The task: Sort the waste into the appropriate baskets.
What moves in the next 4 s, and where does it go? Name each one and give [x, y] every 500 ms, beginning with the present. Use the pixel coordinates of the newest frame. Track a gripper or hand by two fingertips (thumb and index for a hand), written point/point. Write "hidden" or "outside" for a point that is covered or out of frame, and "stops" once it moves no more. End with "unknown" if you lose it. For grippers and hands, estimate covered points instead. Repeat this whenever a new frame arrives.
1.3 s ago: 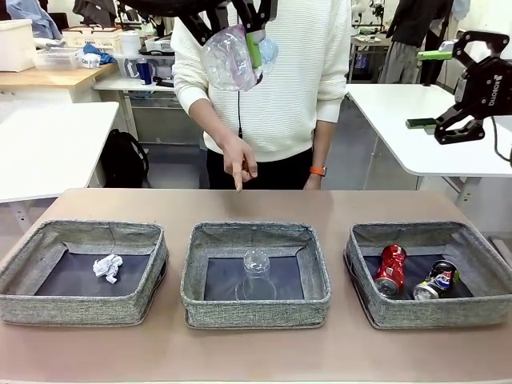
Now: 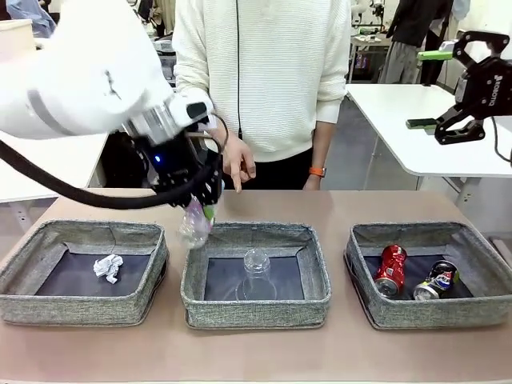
clear plastic bottle with pink label: [197, 222] [225, 226] [223, 260] [228, 281] stops
clear plastic cup: [256, 278] [256, 278] [263, 277] [269, 277] stops
hand on the left: [253, 176]/[238, 192] [251, 177]/[238, 193] [251, 176]/[237, 192] [247, 173]/[235, 189] [227, 164]/[230, 173] [198, 182]/[197, 193] [184, 192]/[179, 206] [183, 193]/[178, 206] [192, 194]/[187, 207]
hand on the right: [303, 196]/[308, 210] [302, 196]/[307, 210] [301, 195]/[306, 209] [300, 195]/[304, 208] [293, 194]/[298, 207] [283, 193]/[288, 206] [277, 193]/[282, 207] [279, 195]/[284, 208] [286, 196]/[291, 210]
robot's left gripper: [209, 212]/[199, 212] [237, 222]/[227, 223] [243, 219]/[222, 223] [250, 213]/[211, 220] [221, 174]/[184, 187] [88, 56]/[82, 108] [28, 43]/[46, 105] [50, 34]/[61, 98] [48, 37]/[59, 100]

